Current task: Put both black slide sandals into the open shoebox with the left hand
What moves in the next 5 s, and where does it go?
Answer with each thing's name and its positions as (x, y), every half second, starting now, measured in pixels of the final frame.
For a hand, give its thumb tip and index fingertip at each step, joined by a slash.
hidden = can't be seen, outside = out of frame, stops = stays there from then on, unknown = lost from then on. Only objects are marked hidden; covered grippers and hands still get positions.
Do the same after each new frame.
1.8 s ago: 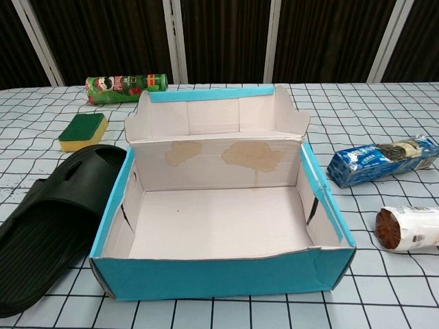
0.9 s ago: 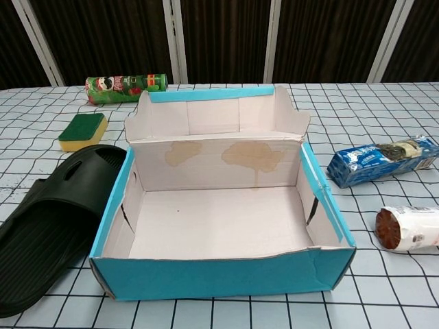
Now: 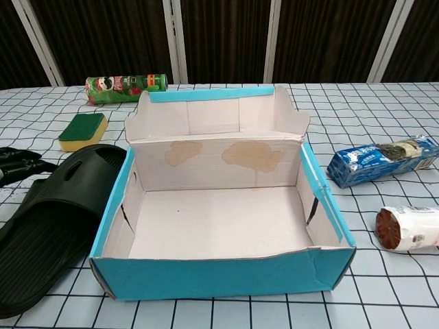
black slide sandal: (54, 224) (54, 225) (52, 221) (48, 123) (71, 59) (182, 124) (204, 150) (208, 164) (216, 155) (222, 146) (226, 151)
left robot hand: (0, 219)/(60, 168) (0, 223)/(58, 173) (0, 212)/(38, 176) outside outside (105, 126)/(172, 128) (142, 156)/(201, 161) (152, 167)/(213, 167) (159, 159)/(222, 157) (165, 155)/(226, 153) (171, 163)/(229, 163)

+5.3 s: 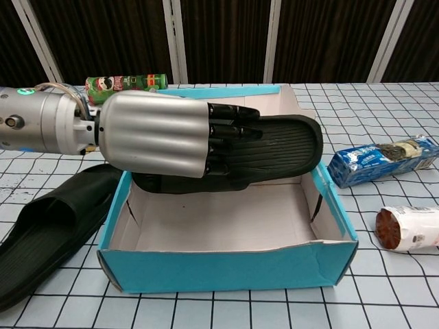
black slide sandal: (227, 155) (222, 168) (222, 176) (221, 179) (216, 179) (205, 178) (203, 176) (197, 172) (198, 171) (204, 167) (198, 174)
turquoise shoebox: (226, 195) (220, 194) (220, 195) (217, 195) (210, 193) (197, 188) (197, 188) (200, 188) (208, 188) (219, 187) (214, 187)
left robot hand: (171, 170)/(228, 171) (167, 187)/(223, 186) (168, 198)/(225, 200) (168, 204)/(225, 212) (164, 205)/(223, 215) (154, 208)/(215, 217) (151, 209)/(217, 212) (148, 208)/(219, 200) (153, 200)/(228, 192) (159, 180)/(246, 175) (156, 168)/(230, 177)

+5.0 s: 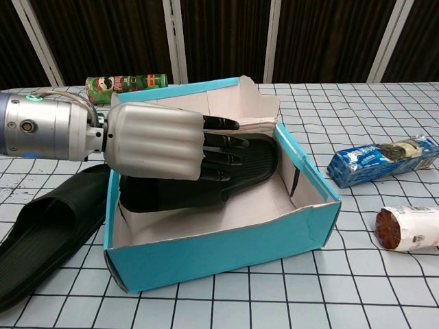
black slide sandal: (198, 174) (186, 163) (187, 168) (200, 175) (209, 179) (215, 182) (207, 180) stops
turquoise shoebox: (214, 187) (211, 188) (209, 188) (218, 186) (223, 185) stops
left robot hand: (156, 168)/(230, 177) (147, 136)/(226, 138) (153, 152)/(228, 155) (167, 174)/(236, 176) (173, 190)/(238, 193) (175, 202)/(237, 209) (175, 199)/(243, 202) (171, 184)/(247, 188) (158, 156)/(252, 127) (29, 194)/(73, 130) (18, 223)/(59, 160)

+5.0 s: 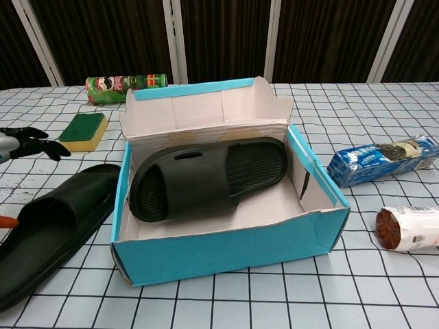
black slide sandal: (49, 232) (49, 232) (49, 232) (48, 234) (41, 228) (33, 212) (15, 93) (136, 66) (197, 112) (227, 129) (240, 153)
left robot hand: (18, 223)/(59, 160) (49, 215)/(89, 159) (34, 207)/(84, 159) (47, 215)/(105, 172) (43, 208)/(98, 169) (33, 192)/(82, 154) (0, 86)/(49, 31) (102, 50)/(200, 14) (177, 100)/(272, 78) (215, 115)/(310, 100) (230, 143)/(325, 130)

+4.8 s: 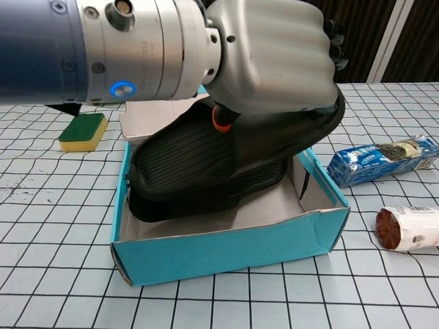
black slide sandal: (207, 180) (207, 180) (207, 179) (204, 176) (198, 174) stops
black slide sandal: (237, 144) (241, 167) (230, 192) (217, 201) (206, 206) (203, 204) stops
turquoise shoebox: (222, 185) (222, 185) (220, 185) (211, 185) (203, 186) stops
left robot hand: (226, 131)/(322, 118) (232, 161)/(326, 149) (225, 190)/(316, 179) (216, 215)/(299, 202) (210, 230)/(288, 214) (210, 229)/(288, 211) (202, 226)/(293, 209) (194, 208)/(298, 198) (153, 148)/(268, 118) (34, 114)/(118, 21) outside

